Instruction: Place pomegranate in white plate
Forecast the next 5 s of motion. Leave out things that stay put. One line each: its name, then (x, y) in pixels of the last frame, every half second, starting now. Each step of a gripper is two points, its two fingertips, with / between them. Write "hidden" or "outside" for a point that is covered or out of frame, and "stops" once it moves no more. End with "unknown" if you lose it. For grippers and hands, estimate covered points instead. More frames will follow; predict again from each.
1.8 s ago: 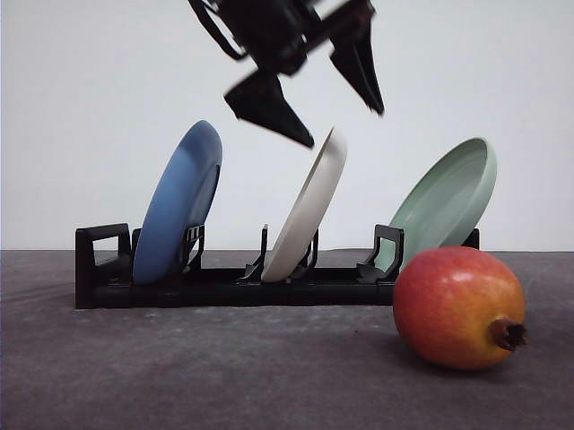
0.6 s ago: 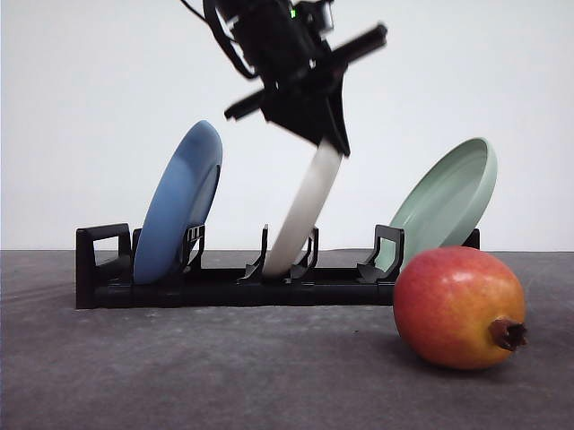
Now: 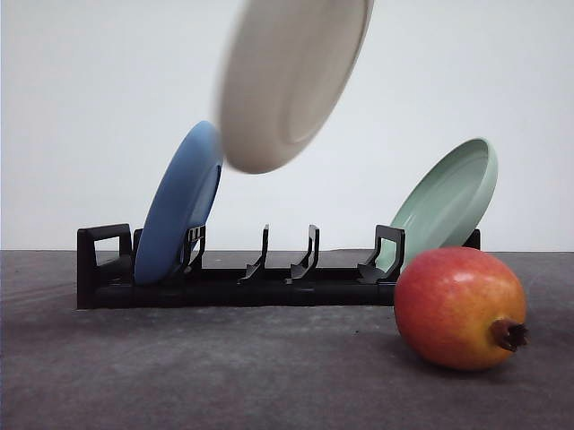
white plate: (295, 63) (196, 111) (185, 224) (175, 337) (173, 360) stops
red pomegranate: (459, 308) (459, 308) (459, 308) (459, 308) (459, 308) (461, 307) (463, 305) (465, 304) (292, 246) (192, 304) (195, 308)
robot's left gripper: outside (253, 79)/(253, 79) (221, 297)/(221, 297) (196, 352)/outside (214, 191)/(271, 216) outside outside outside outside outside outside
robot's right gripper: outside outside outside outside outside (424, 131)/(486, 182) (399, 281)/(470, 304) (410, 316)/(464, 329) (217, 221)/(276, 240) (128, 330)/(204, 333) (123, 316)/(224, 322)

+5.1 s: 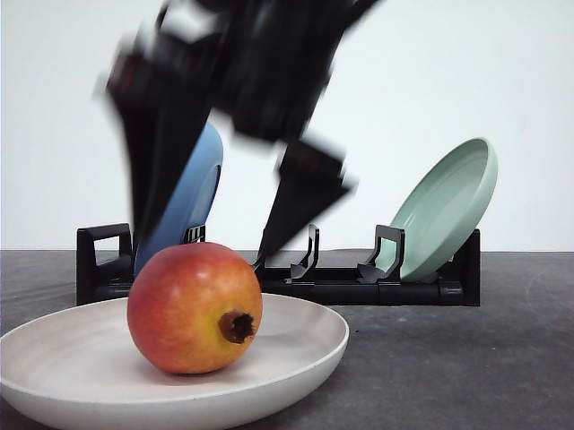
robot's right gripper: (137, 258)/(234, 276) outside outside outside outside outside outside outside outside outside outside

